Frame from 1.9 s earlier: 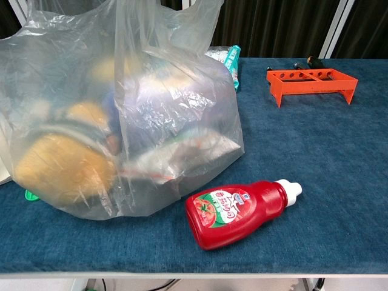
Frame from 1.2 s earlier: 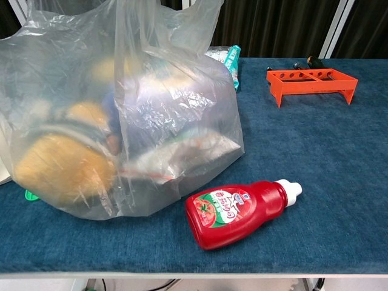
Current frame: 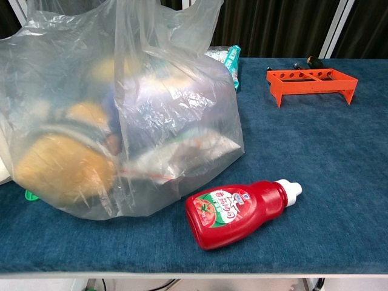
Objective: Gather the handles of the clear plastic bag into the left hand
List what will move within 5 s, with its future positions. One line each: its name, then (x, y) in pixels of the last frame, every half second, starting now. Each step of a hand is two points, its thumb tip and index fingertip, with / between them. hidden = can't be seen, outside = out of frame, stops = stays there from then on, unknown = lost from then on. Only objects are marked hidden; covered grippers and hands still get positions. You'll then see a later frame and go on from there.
clear plastic bag of groceries: (118, 109) (118, 109) (118, 109) (119, 109) (121, 108) (124, 104) (122, 108) (122, 109) (127, 105) (125, 104) (123, 99)
left robot hand: outside outside outside outside (8, 7)/(23, 7) outside (4, 25)/(59, 15) (9, 55)/(67, 49) (15, 2)/(56, 4) outside outside

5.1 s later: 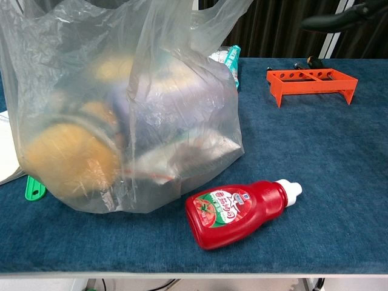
clear plastic bag of groceries: (122, 98) (121, 94) (120, 92) (122, 89) (124, 84) (128, 79) (133, 76) (136, 74) (138, 74) (137, 75) (132, 74)
right robot hand: (303, 24)/(339, 0) (222, 7)/(255, 0) outside outside outside outside outside outside outside outside outside

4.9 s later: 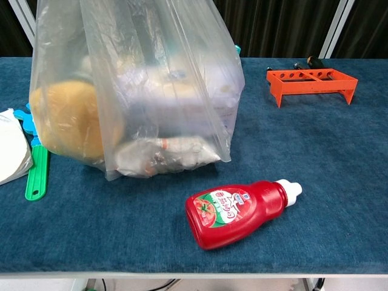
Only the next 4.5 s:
clear plastic bag of groceries: (132, 75) (130, 72) (130, 72) (139, 74) (138, 75) (130, 75) (126, 71) (123, 68) (114, 61) (112, 52)

